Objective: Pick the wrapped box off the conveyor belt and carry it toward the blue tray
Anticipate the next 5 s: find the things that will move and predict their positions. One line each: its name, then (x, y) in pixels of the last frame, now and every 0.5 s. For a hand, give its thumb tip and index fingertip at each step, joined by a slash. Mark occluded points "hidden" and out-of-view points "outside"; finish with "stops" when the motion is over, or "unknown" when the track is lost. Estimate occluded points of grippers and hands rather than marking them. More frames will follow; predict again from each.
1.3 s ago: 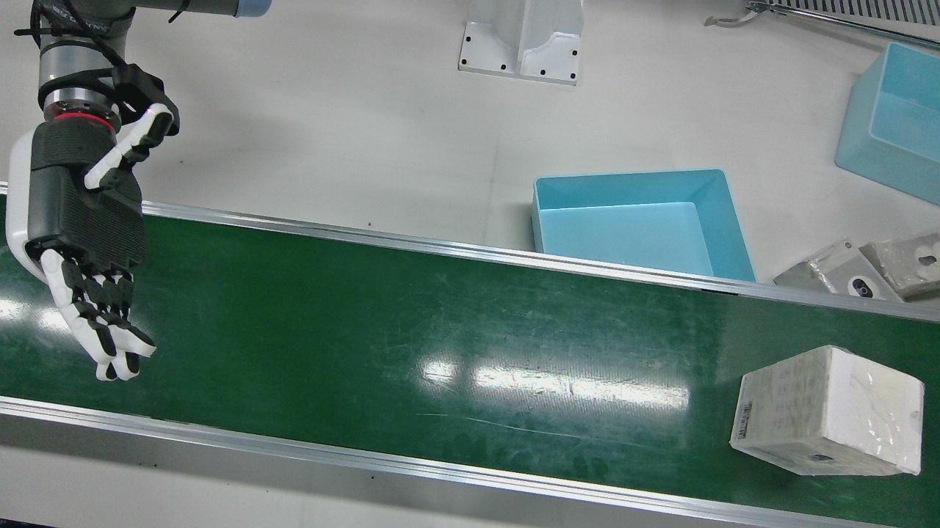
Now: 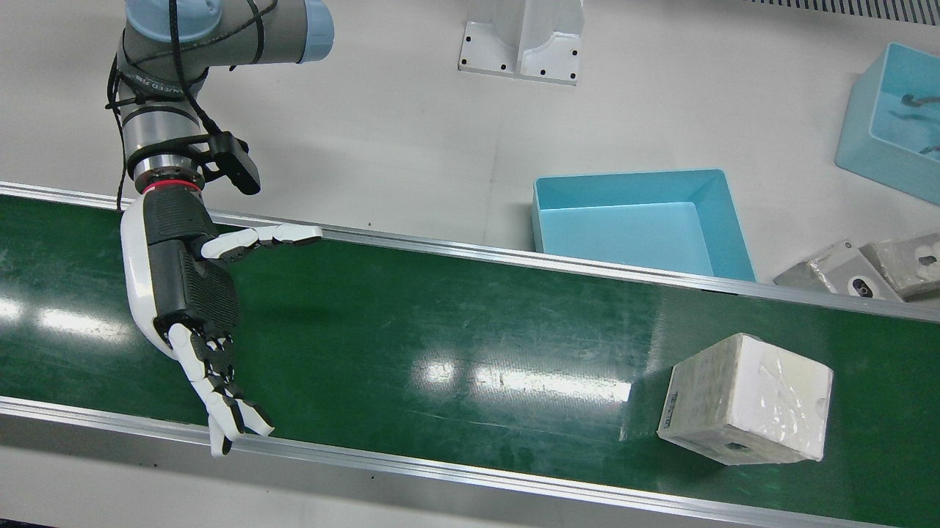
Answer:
white plastic-wrapped box: (748, 400) (713, 395) (658, 387) (622, 382) (593, 378) (563, 373) (531, 368) (493, 363) (442, 356) (431, 333) (426, 307)
blue plastic tray: (908, 125) (818, 113) (656, 122) (618, 125) stops
metal reacher pole with claw: (924, 107) (831, 123) (743, 146) (745, 130) (774, 103) (803, 75) stops
five-fingered robot hand: (322, 233)/(272, 431) (349, 238)/(305, 436) (356, 233)/(316, 431) (364, 233)/(326, 427) (372, 234)/(336, 423) (381, 236)/(346, 420) (383, 237)/(347, 419) (389, 242)/(353, 422) (406, 256)/(372, 429) (421, 249)/(395, 402) (435, 239)/(418, 370)

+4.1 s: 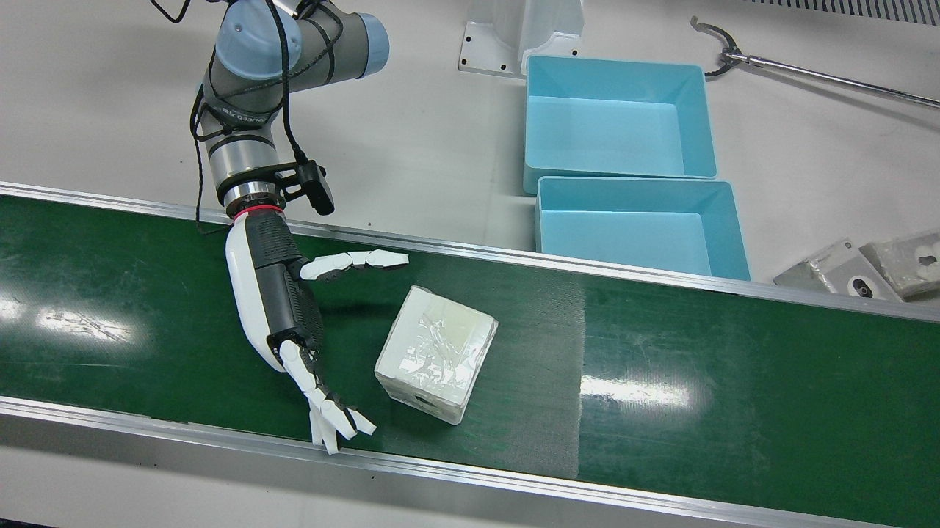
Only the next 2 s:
white plastic-wrapped box: (436, 355) (431, 330) (425, 304) (440, 269) (564, 185)
wrapped box with dark oval mark: (837, 279) (836, 279) (834, 279) (842, 273) (898, 237)
five-fingered robot hand: (408, 258)/(374, 430) (422, 248)/(398, 398) (436, 237)/(421, 367) (462, 216)/(459, 325) (550, 139)/(576, 232)
human hand: outside outside outside (902, 293)/(869, 256) (902, 253)/(884, 208)

